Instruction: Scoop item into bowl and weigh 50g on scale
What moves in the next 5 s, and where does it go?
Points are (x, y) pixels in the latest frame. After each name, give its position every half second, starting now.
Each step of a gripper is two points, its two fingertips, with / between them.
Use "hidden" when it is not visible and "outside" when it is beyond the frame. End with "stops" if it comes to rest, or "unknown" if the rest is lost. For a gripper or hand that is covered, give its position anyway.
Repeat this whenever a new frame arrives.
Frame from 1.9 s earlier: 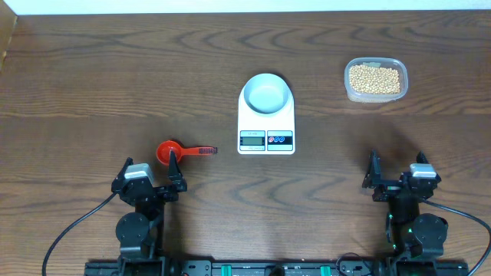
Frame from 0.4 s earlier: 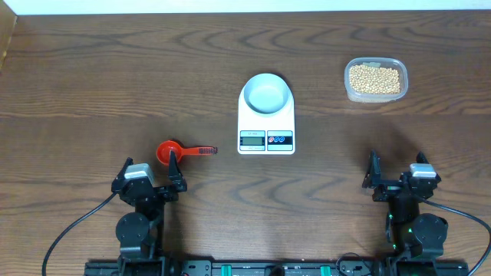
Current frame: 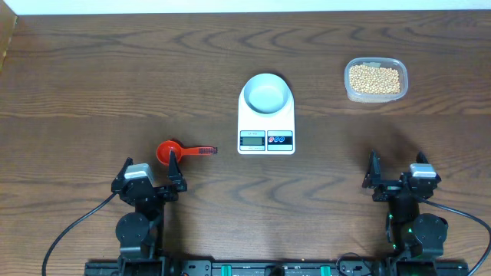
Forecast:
robot's left gripper: (132, 158)/(172, 153) (132, 158)/(171, 152) (130, 155)/(169, 149) (130, 140)/(170, 133) (129, 136)/(169, 125) (146, 145)/(180, 130) (142, 156)/(171, 131) (149, 169)/(165, 143) (157, 171)/(167, 151) (162, 168)/(168, 155) (169, 163)/(173, 154)

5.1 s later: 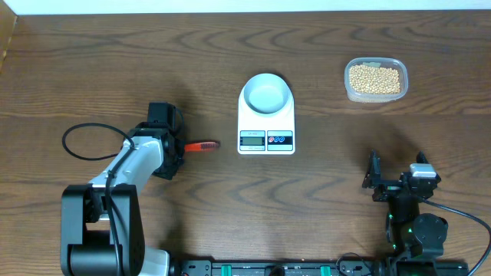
red measuring scoop: (186, 148) (186, 150) (186, 151) (179, 132) (176, 124) (176, 123) (176, 122) (176, 123) (176, 124) (175, 124) (177, 120)
robot's left gripper: (169, 166)/(173, 157) (170, 161)/(171, 160) (170, 161)/(171, 160) (161, 144)/(161, 143) (157, 129)/(157, 128) stops
robot's right gripper: (373, 152)/(417, 154) (373, 152)/(417, 154) (373, 152)/(417, 154) (373, 152)/(417, 154) (373, 152)/(417, 154) (374, 152)/(417, 154) (376, 146)/(422, 146) (375, 134)/(420, 134) (357, 116)/(397, 112) (351, 111)/(377, 105) (346, 109)/(366, 96)

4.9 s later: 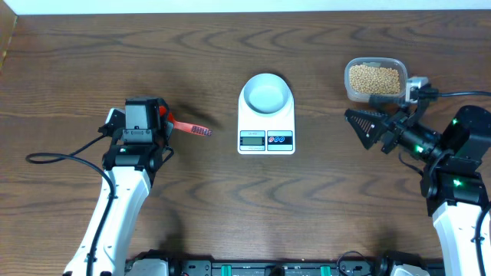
red measuring scoop: (174, 123) (189, 108) (206, 95) (229, 94) (246, 94) (250, 95) (255, 97) (259, 99) (259, 99) (259, 97) (272, 89)
robot's left gripper: (154, 129)/(155, 128) (167, 119)/(167, 118) (193, 100)/(193, 98) (219, 95)/(219, 94) (232, 94)/(233, 93) (238, 97)/(239, 96) (242, 98)/(242, 97) (245, 99)/(245, 98) (245, 99)/(245, 98) (243, 102)/(247, 96) (240, 103)/(247, 93)
robot's right gripper: (347, 111)/(369, 97) (318, 105)/(330, 93) (288, 111)/(296, 100) (270, 113)/(278, 103) (269, 112)/(274, 106) (270, 111)/(273, 107) (270, 110)/(273, 107) (271, 109)/(272, 108) (271, 108)/(271, 108) (272, 106)/(272, 106) (283, 98)/(283, 98)

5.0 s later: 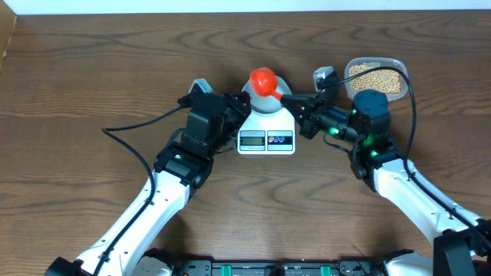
red measuring scoop: (272, 89) (304, 83) (318, 84) (329, 87) (340, 90) stops
robot's left gripper: (240, 103)/(247, 93) (234, 106)/(246, 94) (226, 112)/(243, 95) (221, 124)/(241, 104) (214, 125)/(242, 104) (211, 120)/(244, 109) (210, 120)/(244, 109) (210, 119)/(244, 110) (230, 118)/(241, 117) (245, 115)/(246, 115) (266, 121)/(267, 122)
robot's right gripper: (283, 98)/(283, 98) (311, 93)/(311, 93) (347, 88)/(347, 88) (345, 100)/(345, 100) (348, 98)/(348, 98) stops

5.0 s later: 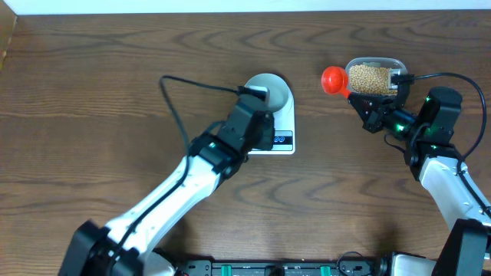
robot's left gripper: (266, 121)/(267, 122) (276, 137)/(277, 137) (275, 140)/(276, 140) (275, 139)/(276, 139) (271, 136)/(273, 136) stops

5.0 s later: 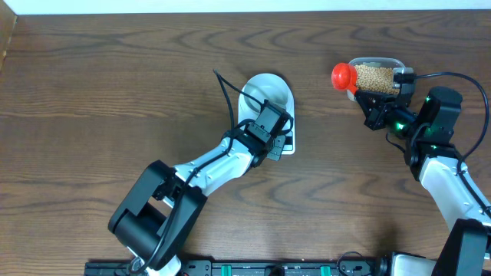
robot's left gripper: (270, 138)/(271, 138) (271, 136)/(272, 137) (272, 135)/(273, 136) (271, 137)/(273, 138) (276, 122)/(277, 122) (273, 131)/(274, 132) (272, 136)/(273, 136) stops

